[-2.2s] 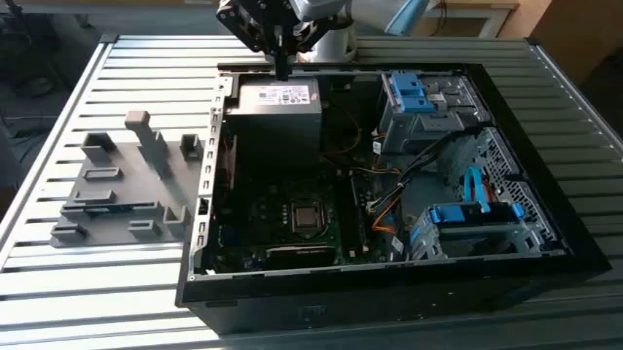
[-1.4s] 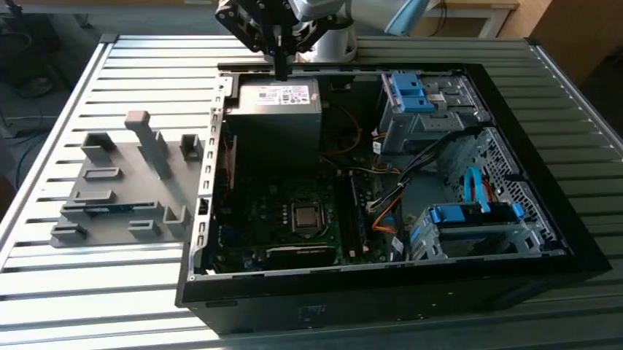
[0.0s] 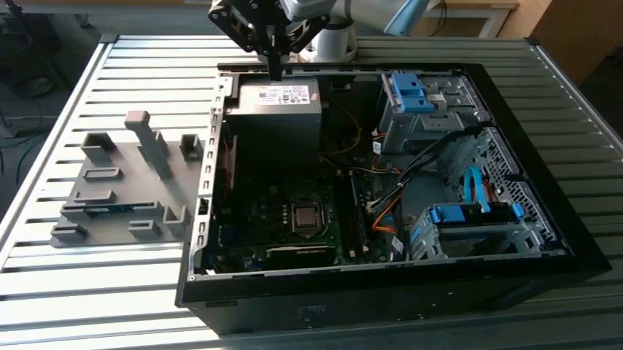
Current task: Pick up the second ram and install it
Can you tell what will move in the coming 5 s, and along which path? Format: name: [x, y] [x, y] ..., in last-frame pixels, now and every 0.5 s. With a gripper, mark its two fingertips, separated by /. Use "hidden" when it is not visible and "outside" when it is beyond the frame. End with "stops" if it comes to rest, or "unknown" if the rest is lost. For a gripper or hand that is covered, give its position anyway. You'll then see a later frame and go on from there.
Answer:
gripper: [276, 78]/[276, 78] [275, 78]/[274, 78] [273, 78]/[273, 78] [271, 78]/[270, 78] [268, 78]/[268, 78] [266, 78]/[266, 78] [264, 79]/[263, 79] [262, 79]/[262, 79] stops

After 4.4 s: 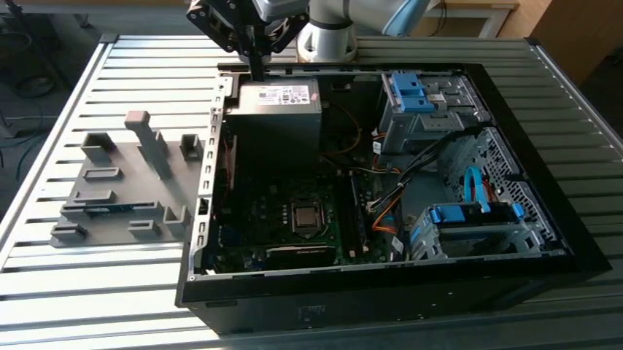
gripper: [259, 79]/[259, 79] [258, 79]/[257, 79] [256, 79]/[256, 79] [255, 79]/[254, 79] [254, 79]/[253, 79] [252, 79]/[252, 79] [251, 79]/[251, 79] stops

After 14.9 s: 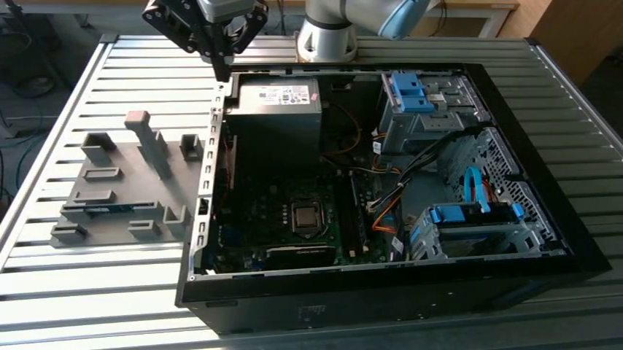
gripper: [225, 79]/[225, 79] [224, 79]/[223, 79] [222, 79]/[222, 79] [221, 79]/[221, 79] [220, 79]/[219, 79] [219, 79]/[218, 79] [216, 80]/[215, 80] [214, 80]/[214, 80] stops

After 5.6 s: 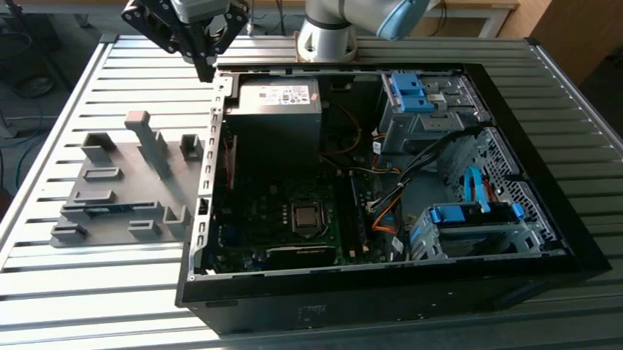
gripper: [209, 80]/[208, 80] [207, 80]/[206, 80] [205, 80]/[204, 80] [202, 80]/[201, 80] [199, 80]/[198, 80] [197, 80]/[196, 80] [196, 80]/[195, 80] [194, 80]/[194, 80] stops

